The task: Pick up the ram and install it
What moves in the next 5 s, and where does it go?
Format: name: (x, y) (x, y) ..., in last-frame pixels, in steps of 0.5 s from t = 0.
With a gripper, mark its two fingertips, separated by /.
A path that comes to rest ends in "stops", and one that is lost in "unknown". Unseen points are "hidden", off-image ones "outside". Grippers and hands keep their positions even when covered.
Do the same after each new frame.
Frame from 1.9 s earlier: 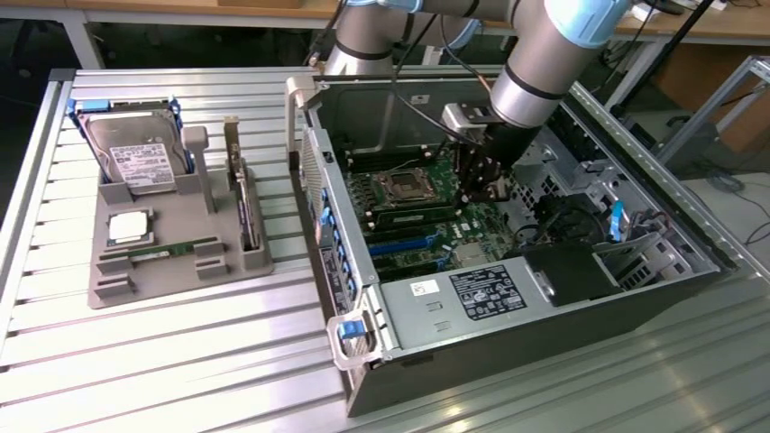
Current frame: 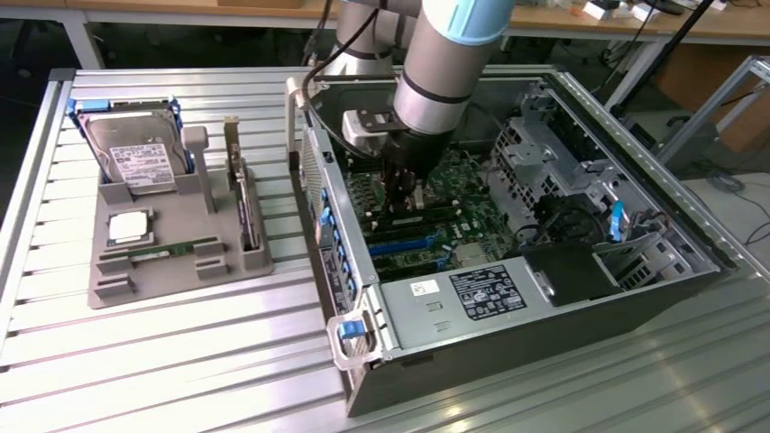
gripper: (388, 219)/(388, 220) (395, 213)/(395, 213) (434, 208)/(434, 209) (455, 207)/(455, 207) (483, 204)/(483, 204) (492, 192)/(492, 192) (501, 175)/(501, 175) (503, 171)/(503, 171) stops

